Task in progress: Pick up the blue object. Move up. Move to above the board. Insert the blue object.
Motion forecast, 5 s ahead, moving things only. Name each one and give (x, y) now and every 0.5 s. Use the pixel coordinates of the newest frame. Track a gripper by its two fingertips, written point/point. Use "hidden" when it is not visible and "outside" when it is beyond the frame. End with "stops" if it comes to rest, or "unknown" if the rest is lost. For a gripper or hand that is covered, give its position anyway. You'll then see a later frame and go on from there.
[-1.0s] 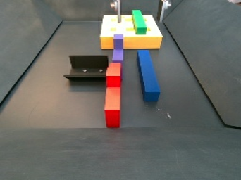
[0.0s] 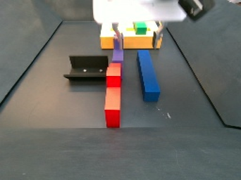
long blue block: (148, 75) (148, 75) (148, 75) (150, 75) (153, 74) (154, 70) (155, 61) (156, 51) (157, 45) hidden hidden
gripper: (121, 48)/(152, 46) (133, 65)/(161, 63) (136, 72)/(163, 71) (137, 73)/(164, 72) (144, 72)/(157, 72) (145, 71)/(157, 70) (145, 71)/(157, 71) (146, 60)/(159, 60) (153, 17)/(169, 17) outside outside

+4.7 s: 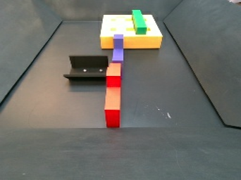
long blue block: hidden hidden hidden hidden hidden hidden (118, 16) (122, 18) (120, 21) (120, 22) (121, 24)
gripper: outside outside outside outside outside (108, 10)/(118, 8) (113, 16)/(122, 16) (117, 16)/(126, 16) (114, 19)/(123, 18) (114, 19)/(123, 19) (116, 20)/(125, 20)

